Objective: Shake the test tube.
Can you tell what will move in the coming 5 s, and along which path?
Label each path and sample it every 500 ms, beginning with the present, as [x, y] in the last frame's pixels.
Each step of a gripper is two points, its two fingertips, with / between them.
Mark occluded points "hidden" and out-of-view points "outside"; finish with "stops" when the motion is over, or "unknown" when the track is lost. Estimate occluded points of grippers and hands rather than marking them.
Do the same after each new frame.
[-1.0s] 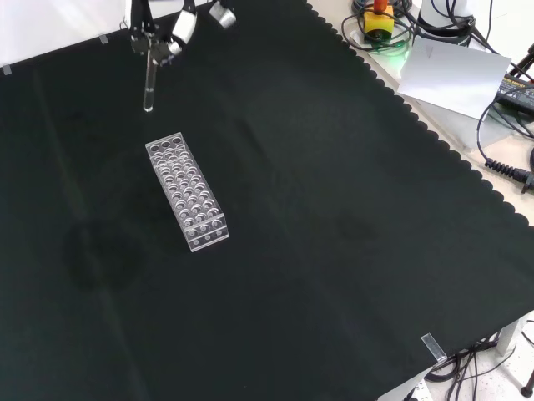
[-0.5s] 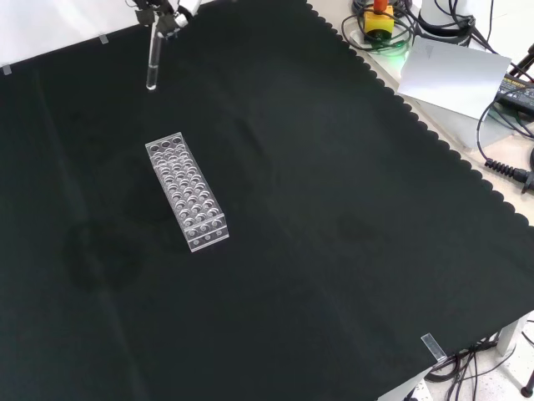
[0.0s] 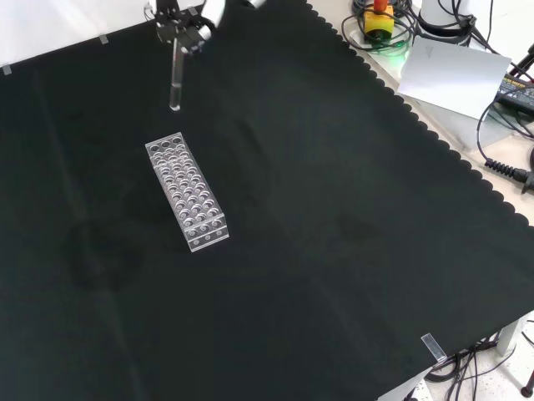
clear glass test tube: [177, 73] [199, 92] [184, 60] [170, 12] [169, 14] [182, 55] [198, 82] [185, 60] [166, 19] [164, 24] [178, 60]
black and white robot gripper: [172, 39]/[184, 43] [194, 57]/[207, 61] [178, 29]/[191, 33] [166, 0]/[179, 0] [164, 4]/[176, 5] [175, 25]/[189, 29] [191, 48]/[204, 52] [178, 33]/[191, 36] [160, 5]/[172, 6] [157, 1]/[169, 4] [170, 28]/[183, 33]

